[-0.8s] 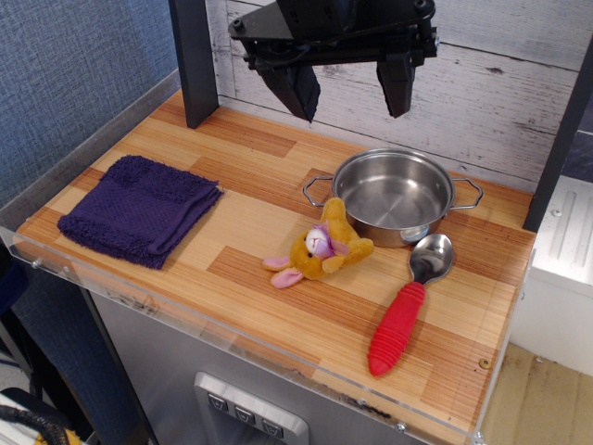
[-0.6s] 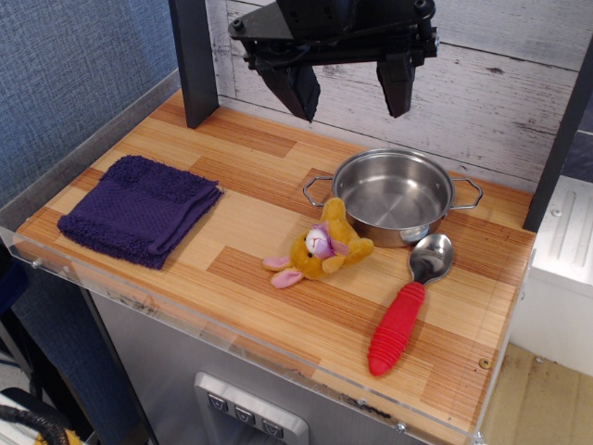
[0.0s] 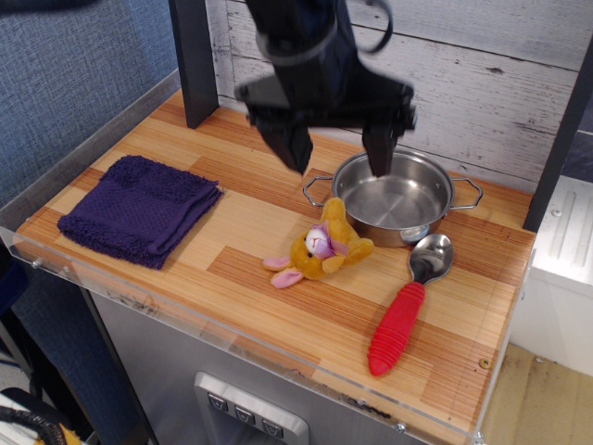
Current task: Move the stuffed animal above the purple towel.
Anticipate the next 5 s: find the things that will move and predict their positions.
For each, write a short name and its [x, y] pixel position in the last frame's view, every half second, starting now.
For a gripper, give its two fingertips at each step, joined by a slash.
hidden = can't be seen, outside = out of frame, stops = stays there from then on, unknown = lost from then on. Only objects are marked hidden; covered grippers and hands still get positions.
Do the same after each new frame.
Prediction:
yellow stuffed bunny: [323, 247] [324, 247] [325, 249] [330, 246] [338, 241] [349, 226] [327, 141] [278, 95] [236, 109] [215, 126] [214, 138]
black robot gripper: [301, 172]/[381, 175] [302, 227]/[371, 234] [303, 244]/[366, 252] [307, 246]/[360, 254] [315, 239]/[352, 244] [325, 222]/[351, 225] [301, 140]/[327, 139] [255, 94]/[281, 90] [215, 108]/[239, 104] [196, 126]/[218, 121] [191, 140]/[216, 134]

